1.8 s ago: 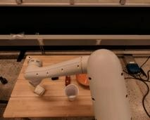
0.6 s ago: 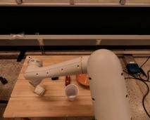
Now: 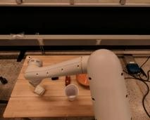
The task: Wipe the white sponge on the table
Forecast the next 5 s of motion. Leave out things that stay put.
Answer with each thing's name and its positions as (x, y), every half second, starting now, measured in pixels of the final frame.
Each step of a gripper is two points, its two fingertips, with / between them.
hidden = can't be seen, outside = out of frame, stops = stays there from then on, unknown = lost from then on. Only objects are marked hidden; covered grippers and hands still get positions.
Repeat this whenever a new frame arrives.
robot's right gripper: (32, 91)/(41, 79) (32, 91)/(41, 79) (30, 92)/(37, 80) (30, 94)/(37, 82) (34, 90)/(36, 87) (37, 88)/(38, 87) stops

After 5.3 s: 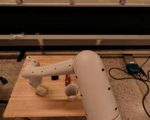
white sponge: (41, 91) (41, 91) (41, 91) (42, 91) (42, 90) (40, 87) (40, 86) (41, 85) (39, 83) (36, 83) (34, 86)
robot's right gripper: (37, 88)/(38, 87) (37, 88)/(38, 87) (37, 88)/(38, 87) (37, 88)/(38, 87) (38, 88)/(38, 87) (35, 84)/(35, 83) (35, 83)/(36, 82) (36, 82)/(36, 81) (33, 82)/(33, 81) (29, 84)/(29, 83) (27, 86)/(28, 85)

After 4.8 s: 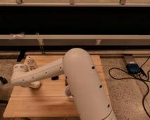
white sponge: (35, 84) (34, 88) (42, 90) (48, 86) (42, 83) (34, 85) (32, 89) (40, 88) (47, 87) (44, 84) (40, 84)
robot's right gripper: (28, 85)/(28, 84) (27, 89)/(27, 88) (35, 91)/(36, 90) (42, 86)/(43, 85) (37, 82)/(37, 81) (27, 85)/(27, 85) (22, 94)/(23, 93) (33, 94)/(33, 93) (41, 87)/(41, 86) (38, 83)/(38, 82) (32, 88)/(34, 83)

